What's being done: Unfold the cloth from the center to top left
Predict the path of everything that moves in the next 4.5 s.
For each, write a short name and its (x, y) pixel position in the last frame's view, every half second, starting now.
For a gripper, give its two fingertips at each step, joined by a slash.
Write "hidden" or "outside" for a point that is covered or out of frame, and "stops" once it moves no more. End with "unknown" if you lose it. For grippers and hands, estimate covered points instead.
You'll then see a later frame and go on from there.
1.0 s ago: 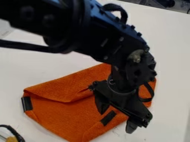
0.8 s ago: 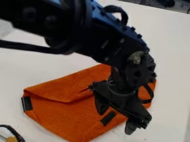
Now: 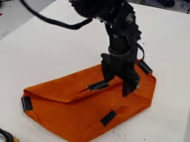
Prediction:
orange cloth: (92, 98) (92, 98) (92, 98) (92, 98) (92, 98) (92, 97) (91, 93) (91, 89) stops
black robot gripper: (107, 81)/(125, 96) (95, 82)/(112, 95) (94, 80)/(110, 91) (98, 81)/(112, 90) (102, 86)/(107, 88) (102, 82)/(105, 83) (99, 52)/(102, 53) (90, 45)/(93, 46) (82, 41)/(86, 44) (76, 32)/(85, 41)

